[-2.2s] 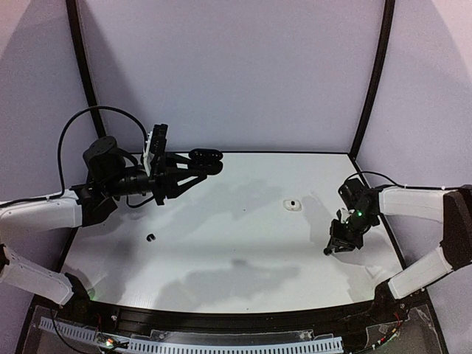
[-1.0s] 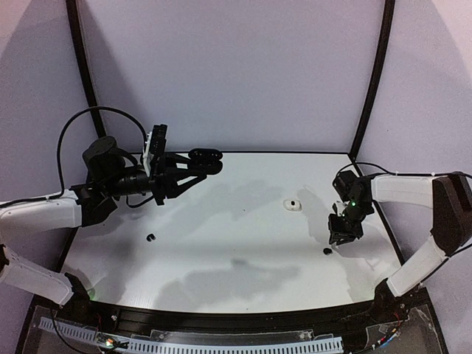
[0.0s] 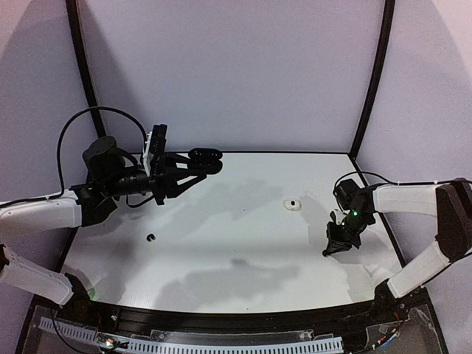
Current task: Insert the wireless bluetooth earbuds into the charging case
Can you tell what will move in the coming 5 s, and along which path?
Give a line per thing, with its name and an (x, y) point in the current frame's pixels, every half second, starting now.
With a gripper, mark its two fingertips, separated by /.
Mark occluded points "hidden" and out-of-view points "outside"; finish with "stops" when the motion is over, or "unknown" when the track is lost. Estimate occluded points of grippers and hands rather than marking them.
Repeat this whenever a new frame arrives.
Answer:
black earbud: (326, 253) (324, 258) (316, 270) (306, 273) (287, 265) (287, 265) (287, 265) (287, 265) (286, 265) (286, 267) (284, 269)
right gripper: (329, 253)/(325, 251) (327, 259)/(324, 256) (322, 271)/(317, 268) (309, 273)/(306, 270) (289, 247)/(286, 245) (281, 248)/(278, 246) (283, 251)/(280, 250) (287, 257)/(284, 256) (289, 261)/(285, 261) (289, 264)/(284, 265) (287, 268)/(283, 267)

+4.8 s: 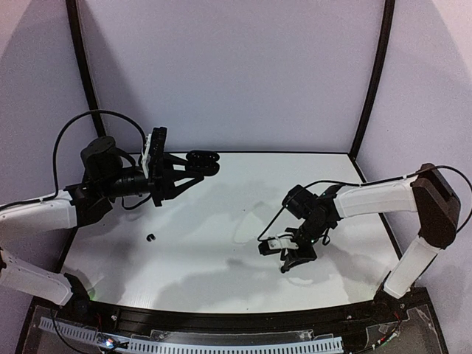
black charging case: (203, 163) (202, 162) (202, 162) (202, 159) (200, 154) (200, 152) (199, 150) (198, 150) (198, 149) (197, 158) (193, 167)
black earbud: (285, 269) (284, 270) (281, 264) (263, 189) (237, 127) (216, 139) (202, 145) (198, 148) (198, 148) (198, 156) (197, 165)
left gripper: (204, 177)/(195, 164) (204, 176)/(195, 164) (204, 176)/(195, 164) (203, 173)/(194, 161) (202, 168)/(193, 157) (202, 165)/(192, 154) (201, 164)/(192, 153) (201, 163)/(191, 153) (201, 162)/(190, 152) (198, 172)/(188, 159) (194, 182)/(184, 167)
right gripper: (288, 268)/(283, 267) (287, 268)/(282, 268) (284, 263)/(279, 262) (266, 188)/(264, 185) (240, 126)/(239, 123) (219, 138)/(218, 134) (204, 145)/(203, 142) (200, 148)/(199, 144) (199, 151)/(199, 144) (225, 131)/(228, 118) (256, 106)/(265, 90)

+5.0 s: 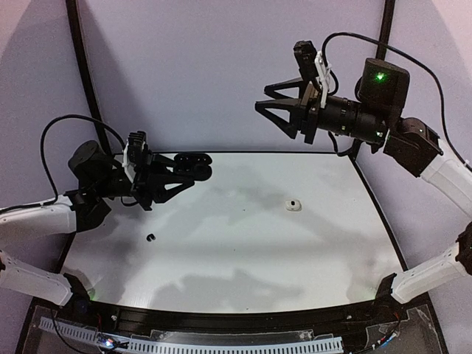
black charging case: (193, 167) (171, 139) (136, 121) (128, 125) (128, 125) (128, 125) (129, 126) (131, 127) (136, 130) stops
black earbud: (197, 165) (174, 137) (139, 118) (130, 122) (130, 122) (130, 123) (132, 124) (134, 125) (138, 128) stops
black earbud: (150, 237) (150, 237) (150, 237) (150, 237) hidden hidden hidden hidden hidden hidden (250, 268)
left gripper: (194, 182)/(184, 167) (174, 153)/(164, 142) (143, 133)/(133, 127) (136, 136)/(125, 131) (135, 136)/(125, 131) (136, 137)/(125, 131) (137, 138)/(126, 132) (139, 139)/(128, 133) (142, 142)/(132, 136) stops
right gripper: (256, 106)/(265, 90) (232, 151)/(235, 143) (175, 198)/(175, 192) (151, 235)/(149, 230) (145, 245)/(144, 238) (147, 243)/(146, 238) (155, 242)/(155, 237) (189, 248)/(189, 243) (245, 268)/(247, 264) (249, 266)/(252, 263) (259, 220)/(259, 217)

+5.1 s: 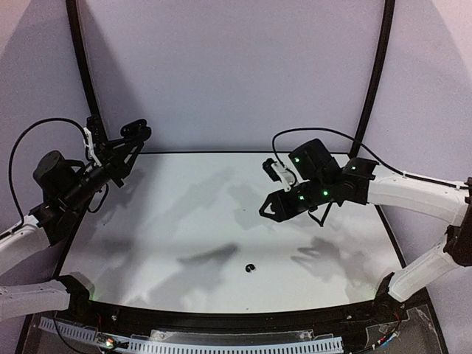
black charging case: (136, 131) (137, 132) (138, 133) (138, 134) (139, 134) (140, 135) (140, 136) (142, 137) (162, 156) (185, 173) (197, 179)
black earbud: (139, 129) (139, 130) (140, 131) (141, 132) (141, 132) (142, 133) (142, 133) (144, 135) (165, 154) (190, 172) (201, 178)
black earbud: (250, 268) (250, 268) (250, 268) (251, 271) (251, 274) (252, 278) (254, 282) (254, 280) (220, 193) (196, 165) (186, 168)
left gripper: (143, 143)/(133, 136) (144, 144)/(133, 137) (145, 145)/(134, 139) (145, 146)/(135, 139) (146, 146)/(135, 139) (146, 147)/(136, 140) (147, 148)/(136, 141) (147, 149)/(137, 142) (165, 168)/(155, 159) (185, 187)/(177, 173) (196, 193)/(188, 178)
right gripper: (260, 214)/(260, 210) (243, 248)/(240, 247) (251, 263)/(248, 263) (253, 267)/(249, 268) (254, 271)/(250, 271) (255, 275)/(250, 275) (257, 280)/(251, 280) (257, 278)/(251, 278) (224, 191)/(218, 189) (199, 163)/(194, 160) (189, 167)/(183, 164)

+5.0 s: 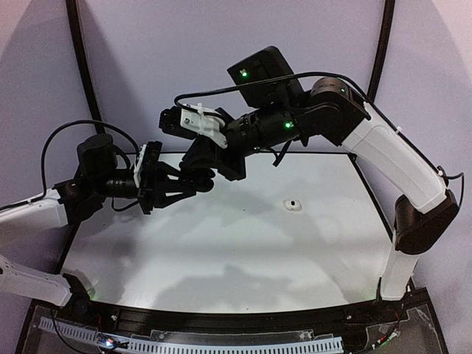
black charging case: (197, 179) (197, 179) (196, 178) (197, 176) (197, 177) (194, 172) (188, 163) (187, 159) (187, 159) (234, 165) (269, 188)
left gripper: (196, 192)/(188, 178) (197, 193)/(188, 178) (196, 191)/(188, 176) (196, 188)/(188, 173) (197, 187)/(188, 173) (195, 183)/(185, 169) (189, 174)/(180, 161) (188, 170)/(178, 156) (188, 171)/(176, 153) (186, 164)/(171, 147) (185, 161)/(168, 144)
right gripper: (189, 167)/(183, 163) (188, 177)/(182, 171) (188, 176)/(182, 171) (184, 179)/(183, 165) (185, 156)/(191, 133) (197, 154)/(205, 133) (206, 159)/(210, 142) (184, 166)/(188, 156) (184, 167)/(188, 156) (236, 170)/(236, 163) (272, 191)/(269, 185)

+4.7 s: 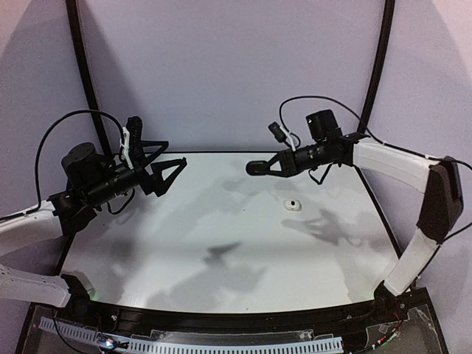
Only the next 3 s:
black charging case: (258, 168) (277, 203) (291, 231) (294, 229) (297, 227) stops
left gripper: (185, 161)/(168, 144) (185, 162)/(168, 144) (185, 163)/(167, 145) (185, 163)/(167, 145) (185, 163)/(167, 145) (158, 181)/(146, 163) (130, 200)/(124, 183)
right gripper: (262, 172)/(260, 166) (280, 207)/(277, 201) (294, 234)/(291, 228) (297, 233)/(295, 225) (301, 232)/(300, 222) (327, 220)/(327, 206) (354, 207)/(356, 189)

